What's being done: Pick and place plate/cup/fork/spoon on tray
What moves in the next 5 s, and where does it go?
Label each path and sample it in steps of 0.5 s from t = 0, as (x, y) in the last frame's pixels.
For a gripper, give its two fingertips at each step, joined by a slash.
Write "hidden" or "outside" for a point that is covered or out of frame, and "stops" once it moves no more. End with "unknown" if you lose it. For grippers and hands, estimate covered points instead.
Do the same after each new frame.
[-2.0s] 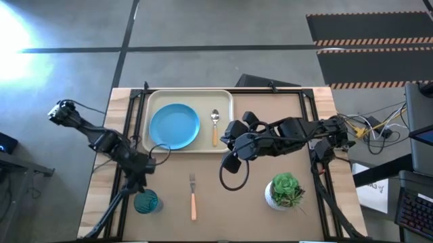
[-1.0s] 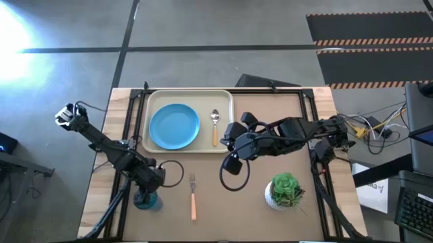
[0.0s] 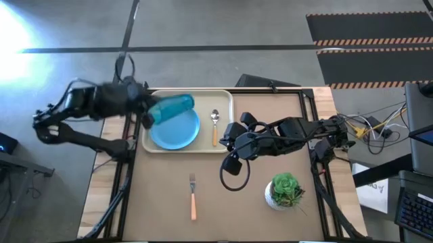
teal translucent cup: (170, 109) (175, 91) (164, 79) (154, 86) (152, 85) (150, 84) stops
blue plate: (175, 126) (175, 126) (175, 126) (175, 126) (175, 126) (175, 126) (175, 126) (175, 127) (175, 127) (175, 127) (187, 126)
robot's left gripper: (157, 97)/(157, 97) (177, 79)/(177, 79) (152, 72)/(152, 72) (140, 78)/(140, 78) (139, 77)/(139, 77) (135, 75)/(135, 75) stops
robot's right gripper: (221, 141)/(221, 141) (221, 140)/(221, 140) (212, 146)/(212, 146) (193, 138)/(193, 138) (177, 146)/(177, 146) (187, 141)/(187, 140) (192, 139)/(192, 139) (192, 139)/(192, 139) (187, 132)/(187, 132) (193, 135)/(193, 135) (201, 141)/(201, 141)

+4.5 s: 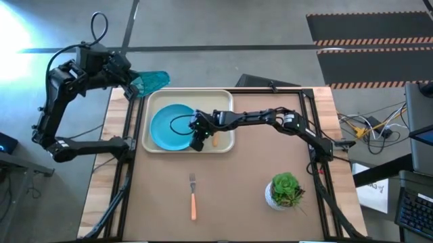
teal translucent cup: (149, 83) (148, 83) (148, 87) (149, 93) (154, 97) (156, 99) (157, 100) (156, 100) (155, 98) stops
blue plate: (175, 127) (187, 126) (191, 126) stops
robot's left gripper: (135, 75)/(135, 75) (134, 76)/(134, 76) (133, 83)/(133, 83) (147, 88)/(147, 88) (151, 91)/(151, 91) (152, 92)/(152, 92) (153, 93)/(153, 93) (152, 92)/(152, 92) (151, 91)/(153, 92) (149, 84)/(151, 86) (145, 80)/(147, 82)
robot's right gripper: (193, 135)/(193, 135) (201, 141)/(201, 141) (198, 133)/(198, 133) (197, 133)/(197, 133) (197, 150)/(197, 150) (197, 156)/(197, 156) (197, 155)/(197, 155) (197, 155)/(197, 155) (197, 154)/(197, 154) stops

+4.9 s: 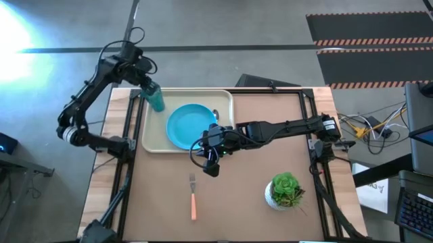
robot's left gripper: (146, 80)/(149, 82) (133, 80)/(136, 82) (90, 107)/(92, 111) (90, 109)/(92, 113) (118, 103)/(119, 107) (111, 105)/(112, 110) stops
robot's right gripper: (197, 153)/(197, 153) (196, 150)/(196, 149) (186, 148)/(186, 148) (184, 140)/(184, 140) (182, 140)/(182, 140) (179, 137)/(179, 137) (195, 130)/(195, 130) (213, 125)/(213, 125) (221, 125)/(221, 125) (213, 128)/(213, 128) (206, 126)/(206, 126)

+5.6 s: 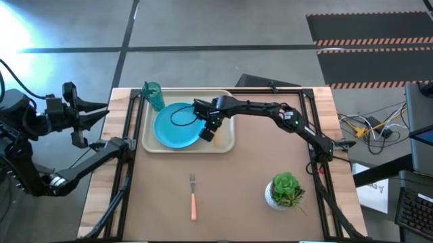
robot's right gripper: (211, 127)/(211, 127) (211, 128)/(211, 128) (213, 131)/(213, 131) (212, 126)/(212, 126) (205, 136)/(205, 136) (190, 154)/(190, 154) (192, 181)/(194, 177) (193, 195)/(196, 191) (193, 196)/(197, 192) (189, 195)/(192, 191) (192, 192)/(195, 189)

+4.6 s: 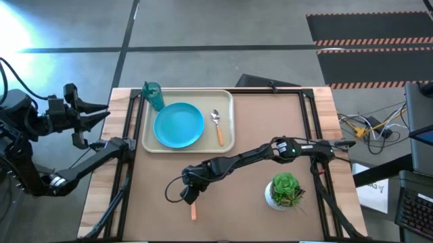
robot's left gripper: (111, 107)/(112, 111) (111, 107)/(112, 111) (111, 107)/(112, 111) (114, 115)/(114, 116) (129, 139)/(129, 139) (132, 128)/(132, 128) (146, 122)/(146, 122) (160, 141)/(160, 141) (162, 168)/(162, 168) (171, 185)/(171, 185) (185, 193)/(185, 193)
robot's right gripper: (189, 194)/(193, 191) (192, 191)/(195, 187) (187, 187)/(190, 184) (193, 156)/(193, 156) (207, 130)/(207, 130) (210, 127)/(210, 126) (214, 113)/(214, 113) (217, 104)/(217, 103) (218, 105)/(218, 104) (217, 110)/(217, 110) (217, 110)/(217, 110)

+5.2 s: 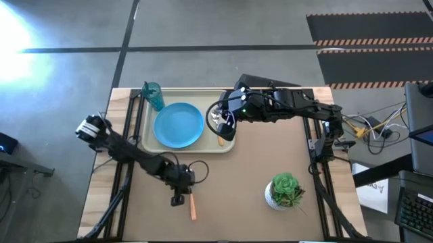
orange-handled fork: (191, 196) (195, 195) (198, 194) (200, 194) (210, 192) (217, 187) stops
robot's left gripper: (191, 194)/(191, 194) (202, 182)/(202, 182) (191, 190)/(191, 190) (195, 201)/(195, 201) (210, 201)/(210, 201) (218, 192)/(218, 192) (193, 156)/(193, 156) (165, 136)/(165, 136) (153, 136)/(153, 136) stops
robot's right gripper: (217, 110)/(217, 110) (216, 111)/(216, 111) (219, 111)/(219, 111) (220, 110)/(220, 110) (220, 110)/(220, 110) (223, 116)/(223, 116) (232, 144)/(232, 144) (218, 175)/(219, 174) (209, 196)/(214, 191) (217, 192)/(222, 187) (216, 187)/(222, 183)

